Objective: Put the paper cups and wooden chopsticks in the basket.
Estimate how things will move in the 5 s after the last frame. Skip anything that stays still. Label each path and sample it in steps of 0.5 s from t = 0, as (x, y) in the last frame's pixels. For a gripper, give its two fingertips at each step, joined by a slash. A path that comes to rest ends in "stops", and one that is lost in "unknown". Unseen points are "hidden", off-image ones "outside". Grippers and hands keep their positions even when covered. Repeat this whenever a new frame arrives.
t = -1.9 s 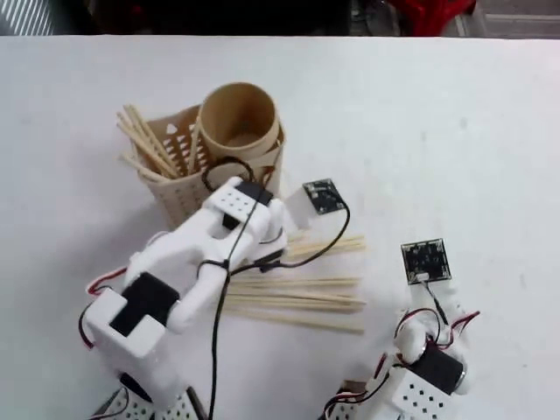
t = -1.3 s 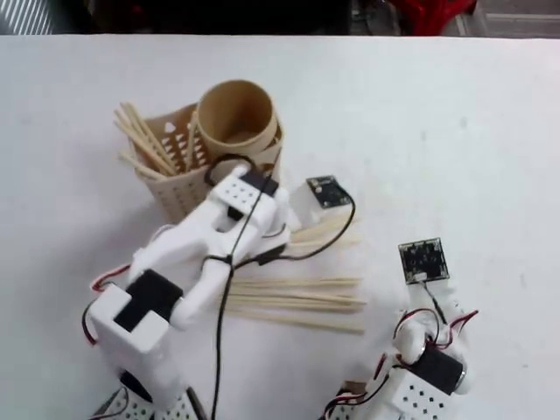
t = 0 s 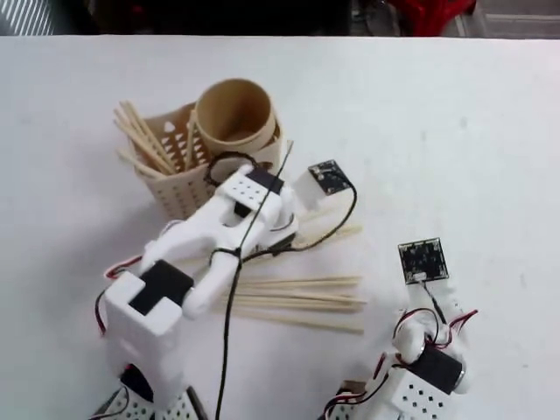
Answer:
stacked brown paper cups: (235, 122) (238, 124) (244, 129) stops
wooden chopstick pair: (266, 233) (274, 211) (284, 152) (222, 131) (159, 109) (111, 92) (128, 84) (180, 60) (193, 96) (188, 114) (192, 122)
left gripper: (267, 228)/(271, 236) (273, 207)/(277, 215) (276, 153)/(281, 160) (212, 128)/(223, 134) (149, 103)/(165, 108) (100, 85)/(121, 89) (121, 78)/(140, 83) (173, 40)/(189, 42) (186, 95)/(199, 99) (168, 103)/(194, 106) (186, 144)/(209, 154)

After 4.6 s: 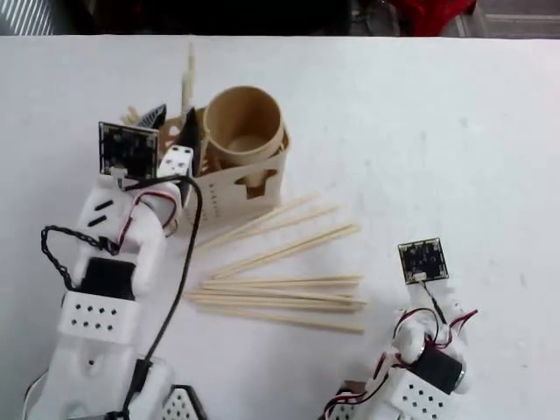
wooden chopstick pair: (187, 118) (193, 122) (198, 127) (204, 131) stops
wooden chopstick pair: (285, 251) (285, 251) (285, 251) (285, 251) (285, 251) (286, 249) (288, 241) (289, 202) (270, 128) (184, 94) (185, 83)
left gripper: (165, 104)/(193, 108) (191, 155)/(213, 166) (218, 205)/(234, 224) (245, 255)/(255, 282) (259, 248)/(268, 271) (272, 241)/(279, 259) (279, 236)/(283, 248) (280, 200)/(284, 207) (258, 129)/(265, 136) (174, 106)/(188, 115) (178, 86)/(191, 90)

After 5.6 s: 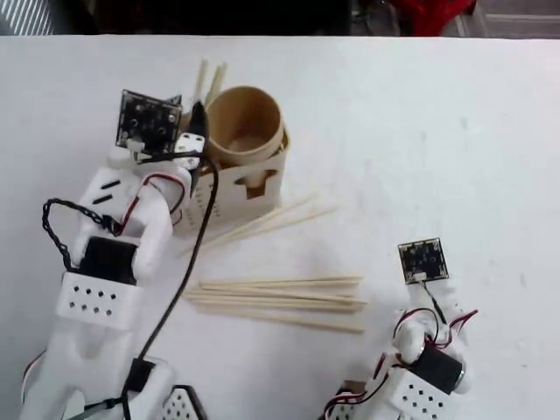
wooden chopstick pair: (281, 283) (281, 283) (281, 283) (281, 283) (281, 283) (281, 283) (281, 283) (280, 275) (282, 249) (283, 242) (283, 241)
wooden chopstick pair: (276, 298) (276, 298) (276, 298) (276, 298) (276, 298) (276, 298) (276, 298) (278, 288) (278, 268) (278, 260) (277, 256)
wooden chopstick: (275, 304) (275, 304) (275, 304) (275, 304) (275, 304) (275, 304) (275, 304) (278, 295) (281, 278) (283, 269) (283, 265)
wooden chopstick: (280, 319) (280, 319) (280, 319) (280, 319) (280, 319) (280, 319) (280, 319) (281, 304) (286, 288) stops
left gripper: (180, 95)/(200, 102) (120, 124)/(139, 129) (60, 152)/(79, 156) (87, 183)/(106, 187) (100, 178)/(118, 183) stops
right gripper: (410, 316)/(433, 312) (411, 315)/(434, 311) (411, 313)/(434, 310) (387, 307)/(409, 299) (336, 302)/(351, 285) (297, 317)/(302, 293) (283, 339)/(283, 313) (283, 307)/(286, 281) (283, 288)/(288, 262) (278, 275)/(283, 251) (276, 267)/(281, 246)

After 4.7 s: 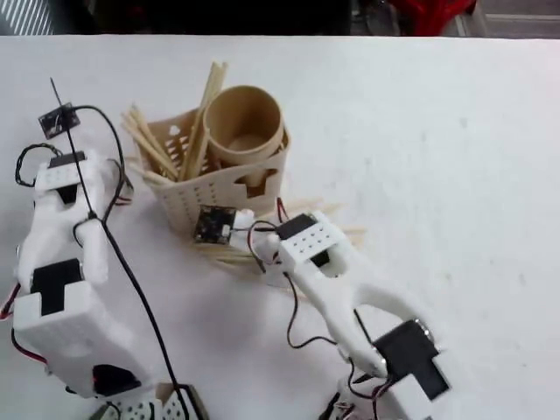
wooden chopstick pair: (277, 258) (277, 255) (279, 256) (279, 259) (279, 261) (279, 263) (277, 266) (278, 253) (264, 193) (179, 86) (166, 90)
right gripper: (275, 270)/(280, 247) (277, 264)/(282, 245) (279, 263)/(283, 249) (278, 269)/(283, 250) (277, 272)/(282, 252) (278, 269)/(283, 254) (271, 274)/(275, 261) (274, 257)/(279, 247) (250, 192)/(261, 181) (158, 78)/(178, 68) (150, 85)/(167, 75)

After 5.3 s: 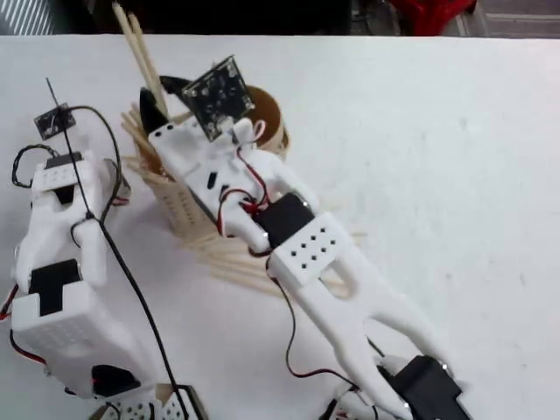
wooden chopstick pair: (157, 92) (147, 118) (147, 118) (150, 119) (167, 123) (196, 115) (201, 118) (167, 116) (154, 125) stops
left gripper: (99, 178)/(117, 183) (99, 178)/(117, 183) (63, 134)/(85, 135) (47, 91)/(72, 89) (109, 58)/(136, 54) (128, 58)/(156, 58) (178, 68)/(203, 70) (100, 59)/(127, 57) (87, 57)/(114, 56) (115, 68)/(140, 66) (126, 52)/(148, 52)
right gripper: (144, 89)/(161, 79) (153, 91)/(175, 77) (243, 171)/(265, 157) (314, 238)/(336, 224) (311, 255)/(331, 240) (310, 258)/(330, 243) stops

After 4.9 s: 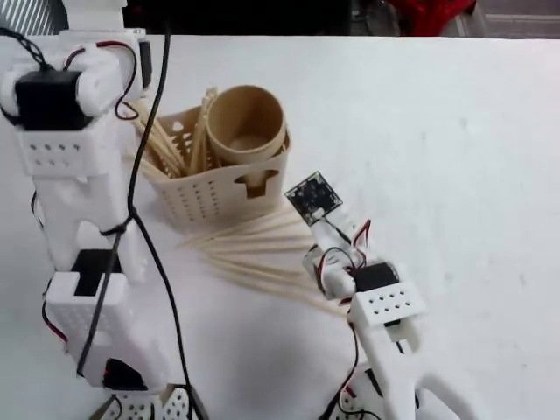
wooden chopstick: (285, 275) (285, 275) (285, 275) (285, 275) (285, 276) (284, 279) (283, 280) (281, 280) (277, 264) (240, 191) (193, 114)
left gripper: (125, 60)/(147, 58) (56, 75)/(79, 72) (53, 151)/(75, 152) (84, 189)/(103, 193) stops
right gripper: (310, 259)/(330, 244) (313, 260)/(333, 245) (303, 272)/(317, 254) (291, 284)/(301, 264) (284, 291)/(291, 271) (282, 287)/(290, 268) (278, 292)/(284, 274) (275, 288)/(279, 275) (270, 268)/(274, 259) (232, 193)/(240, 184) (182, 114)/(194, 105)

